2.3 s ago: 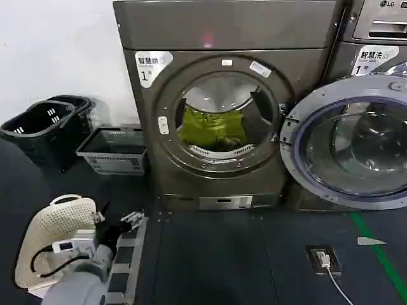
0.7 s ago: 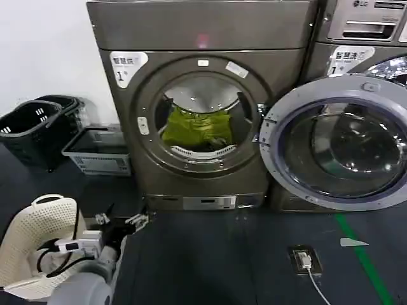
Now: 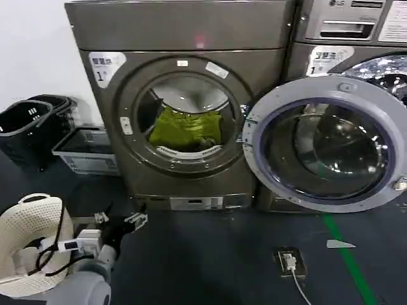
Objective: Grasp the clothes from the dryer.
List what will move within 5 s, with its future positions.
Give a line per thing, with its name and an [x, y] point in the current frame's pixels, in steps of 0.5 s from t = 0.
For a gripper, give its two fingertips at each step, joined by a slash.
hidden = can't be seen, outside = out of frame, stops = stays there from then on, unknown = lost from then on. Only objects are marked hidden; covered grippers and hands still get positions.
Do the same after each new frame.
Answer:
green garment: [186, 129] [177, 129] [170, 130] [168, 131] [167, 138] [165, 145] [163, 153] [163, 162] [159, 173] [157, 185] [155, 196]
black gripper: [113, 202]/[145, 203] [114, 201]/[146, 202] [115, 201]/[147, 202] [116, 202]/[148, 204] [118, 202]/[150, 205] [119, 203]/[151, 206] [121, 204]/[152, 206] [120, 204]/[152, 205] [119, 202]/[151, 205] [116, 201]/[149, 203] [116, 196]/[149, 197]

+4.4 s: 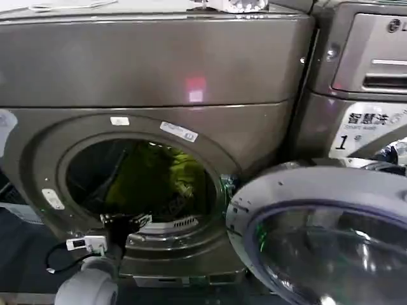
green garment: [157, 182] [155, 193] [155, 201] [155, 201] [155, 201] [155, 201] [155, 202] [157, 203] [161, 202] [162, 200] [158, 188]
black gripper: [116, 202]/[149, 204] [116, 197]/[149, 198] [121, 186]/[151, 189] [131, 172]/[154, 183] [137, 175]/[152, 192] [142, 184]/[154, 201] [147, 190]/[156, 207] [155, 198]/[161, 209] [163, 196]/[166, 201] [170, 182]/[173, 186] [162, 168]/[165, 170]

